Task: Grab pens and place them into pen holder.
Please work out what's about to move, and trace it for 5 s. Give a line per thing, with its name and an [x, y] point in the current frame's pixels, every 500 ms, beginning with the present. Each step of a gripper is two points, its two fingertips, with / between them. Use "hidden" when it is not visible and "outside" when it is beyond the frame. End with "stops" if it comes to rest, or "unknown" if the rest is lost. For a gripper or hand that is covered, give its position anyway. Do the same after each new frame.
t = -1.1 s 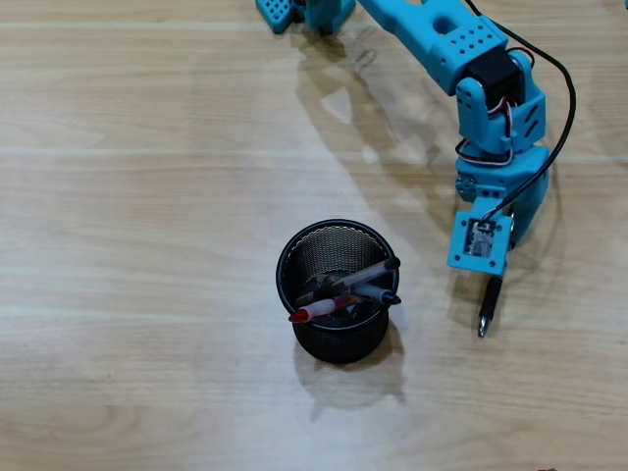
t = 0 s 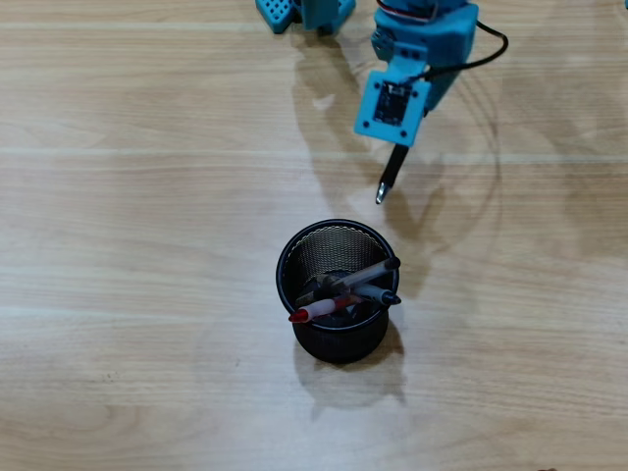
black pen with silver tip: [414, 131] [359, 110] [351, 168] [314, 233] [320, 276] [338, 264] [349, 257] stops
blue robot gripper: [411, 114]/[426, 117] [352, 104]/[371, 105] [337, 177]/[364, 173] [299, 239]/[329, 235] [283, 241]/[321, 236] [289, 171]/[309, 173] [297, 116]/[302, 120] [301, 117]/[303, 118] [300, 116]/[302, 114] stops

